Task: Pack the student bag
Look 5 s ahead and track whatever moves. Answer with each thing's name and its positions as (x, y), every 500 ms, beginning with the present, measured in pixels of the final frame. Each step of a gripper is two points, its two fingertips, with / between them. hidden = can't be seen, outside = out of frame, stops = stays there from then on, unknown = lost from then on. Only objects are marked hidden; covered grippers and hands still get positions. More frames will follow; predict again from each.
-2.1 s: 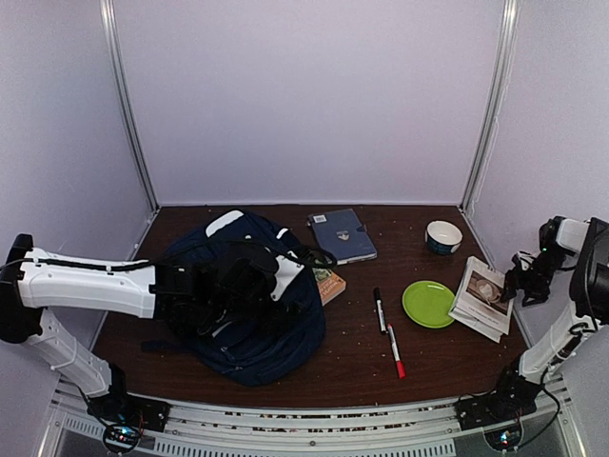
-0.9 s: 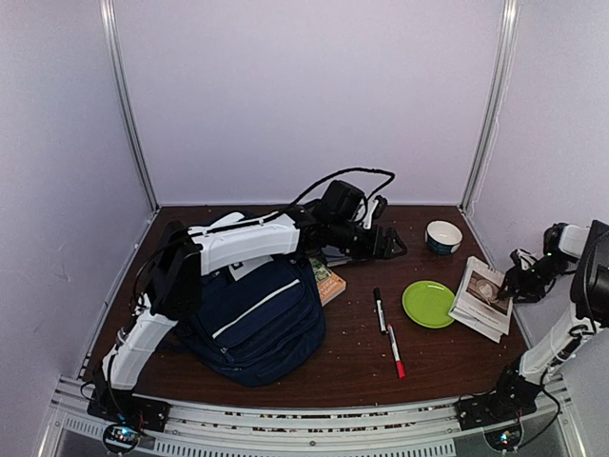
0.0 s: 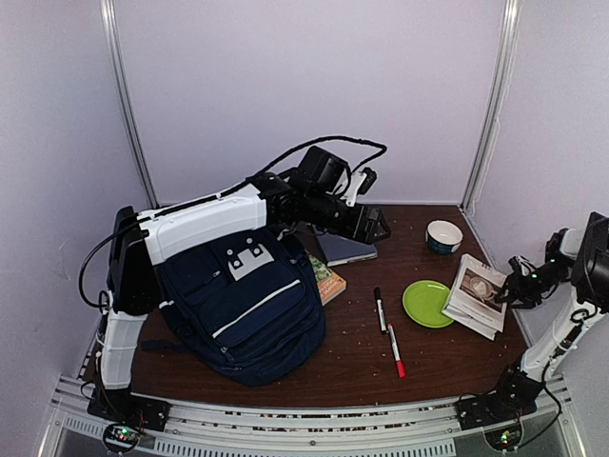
white book with coffee cover: (478, 295) (467, 288) (467, 288) (461, 283) (456, 271) (444, 259) (419, 258) (395, 257) (386, 260) (369, 235) (349, 199)
left gripper: (390, 233)/(384, 238) (387, 238)/(383, 242) (394, 242)/(389, 247) (388, 253)/(383, 257) (380, 249)/(375, 253) (372, 237)/(368, 241) (375, 232)/(372, 235) (378, 227)/(375, 230) (368, 233)/(366, 235) (348, 210)/(345, 212) (324, 175)/(321, 178)
right gripper: (494, 299)/(505, 306) (491, 294)/(499, 301) (488, 296)/(497, 302) (486, 289)/(491, 294) (485, 274)/(489, 279) (475, 261)/(479, 265) (451, 255)/(454, 259) (429, 249)/(432, 252) (428, 239)/(431, 244) (423, 228)/(427, 234) (402, 217)/(406, 223)

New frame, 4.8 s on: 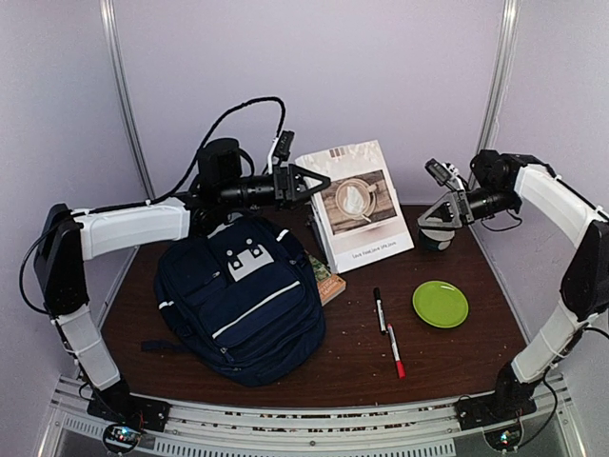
navy backpack: (242, 299) (242, 299) (242, 299) (242, 299) (242, 299) (242, 299) (242, 299) (242, 299) (238, 291) (235, 287) (232, 284)
white book with coffee cover: (355, 206) (343, 191) (338, 186) (346, 186) (372, 196) (384, 206) (384, 205) (384, 206) (377, 228) (346, 259) (313, 291)
left gripper: (330, 181)/(327, 184) (316, 169)/(313, 172) (310, 166)/(307, 169) (298, 180)/(296, 184) (293, 259)/(286, 267) (310, 343)/(295, 352) (312, 341)/(299, 350) (307, 343)/(300, 348) (258, 287)/(252, 291) (250, 280)/(244, 284) (244, 275)/(239, 279)
right gripper: (418, 221)/(422, 228) (385, 213)/(389, 218) (375, 205)/(379, 209) (384, 197)/(388, 200) (407, 203)/(410, 206) (418, 212)/(422, 215) (418, 212)/(422, 215) (418, 213)/(422, 216) (414, 230)/(418, 234) (381, 254)/(385, 258) (347, 278)/(351, 282)

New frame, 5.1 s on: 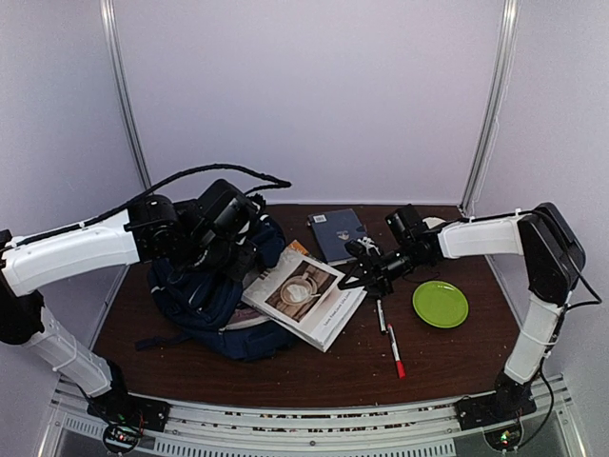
navy backpack: (231, 283) (231, 283) (232, 284) (234, 285) (236, 286) (237, 287) (237, 287) (236, 287) (230, 290) (207, 296) (209, 295)
white book with coffee cover: (304, 299) (279, 302) (259, 292) (242, 286) (231, 282) (229, 283) (230, 284) (230, 285) (227, 285) (204, 289) (209, 287)
left gripper: (243, 274)/(238, 278) (243, 275)/(238, 278) (246, 277)/(241, 280) (243, 277)/(239, 281) (238, 282)/(233, 286) (236, 284)/(231, 288) (232, 285)/(227, 289) (229, 285)/(224, 289) (212, 283)/(207, 287) (171, 289)/(167, 293) (197, 301)/(190, 305)
right gripper: (338, 285)/(342, 288) (308, 286)/(313, 289) (285, 280)/(290, 284) (270, 274)/(274, 278) (259, 272)/(263, 276) (257, 272)/(261, 276) (259, 272)/(263, 278) (264, 272)/(271, 282) (308, 253)/(316, 264) (335, 241)/(345, 250) (339, 252)/(350, 258)

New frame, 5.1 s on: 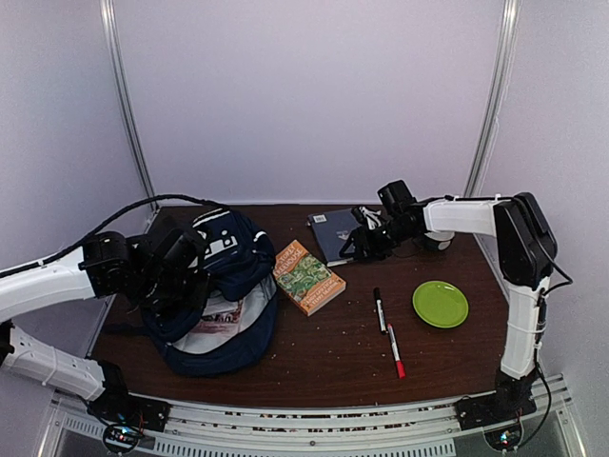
left gripper: (202, 303)/(194, 307) (249, 272)/(234, 286) (310, 232)/(305, 240) (317, 234)/(312, 242) (317, 234)/(312, 241) (320, 228)/(316, 235) (324, 232)/(321, 239) (329, 235)/(324, 241) (319, 245)/(315, 251) (303, 272)/(298, 279) (301, 284)/(296, 292)
right gripper: (340, 253)/(350, 260) (355, 237)/(371, 245) (364, 235)/(380, 244) (366, 244)/(377, 252) (367, 248)/(376, 254) (368, 248)/(375, 254) (367, 250)/(374, 255) (367, 249)/(374, 254) (358, 243)/(367, 251) (339, 255)/(349, 261) (328, 270)/(340, 272)

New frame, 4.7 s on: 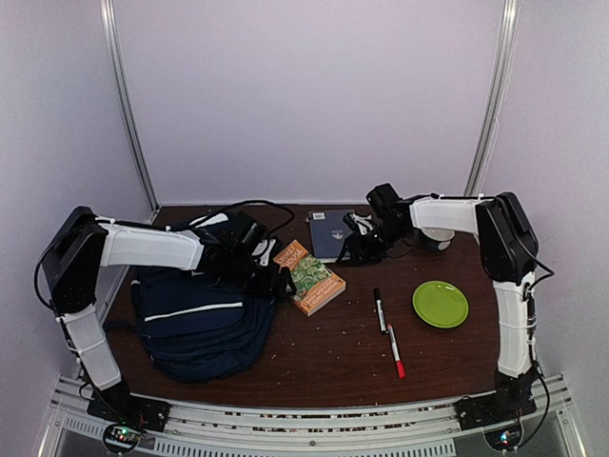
orange paperback book: (307, 277) (307, 277) (307, 276) (306, 275) (306, 275) (306, 275) (307, 271) (308, 261) (309, 254) (312, 248) (315, 234)
left gripper: (296, 288)/(291, 296) (303, 282)/(299, 289) (304, 285)/(299, 292) (304, 287)/(300, 293) (304, 287)/(300, 293) (304, 287)/(300, 293) (305, 283)/(301, 289) (304, 272)/(300, 278) (304, 263)/(301, 269) (307, 256)/(304, 262) (310, 242)/(308, 247)
right gripper: (337, 260)/(348, 265) (323, 276)/(335, 277) (320, 274)/(329, 275) (315, 272)/(323, 274) (316, 272)/(323, 274) (317, 272)/(323, 273) (319, 266)/(326, 269) (322, 256)/(328, 259) (327, 250)/(332, 254) (331, 250)/(336, 253) (331, 242)/(336, 246)

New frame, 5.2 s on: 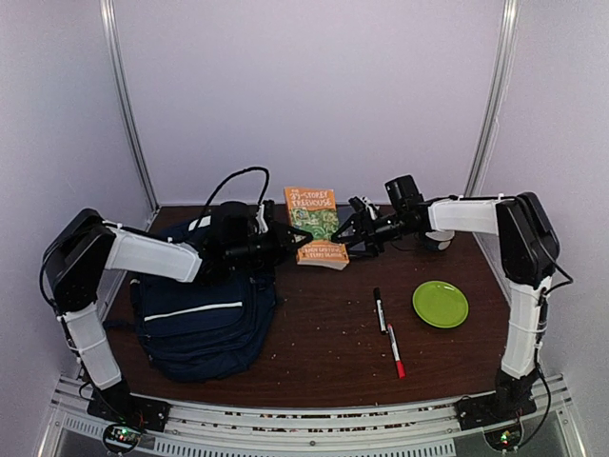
navy backpack: (204, 299) (204, 299) (204, 299) (204, 299) (204, 299) (204, 299) (205, 298) (207, 294) (211, 290) (213, 286) (213, 284)
orange paperback book: (316, 228) (320, 212) (325, 196) (327, 198) (338, 217) (339, 232) (340, 228) (343, 224) (349, 219) (353, 218) (355, 219)
left gripper: (312, 236)/(309, 240) (313, 224)/(311, 228) (315, 212)/(312, 216) (306, 216)/(303, 220) (265, 255)/(258, 264) (238, 351)/(223, 361) (240, 365)/(226, 372) (246, 349)/(238, 353) (261, 337)/(254, 341) (266, 327)/(260, 331) (263, 318)/(257, 323)
right gripper: (331, 238)/(336, 242) (334, 225)/(338, 229) (336, 212)/(340, 216) (337, 219)/(341, 222) (346, 235)/(350, 238) (349, 250)/(353, 254) (349, 246)/(353, 250) (351, 243)/(355, 246) (357, 237)/(361, 240) (361, 235)/(364, 237) (362, 235)/(366, 238)

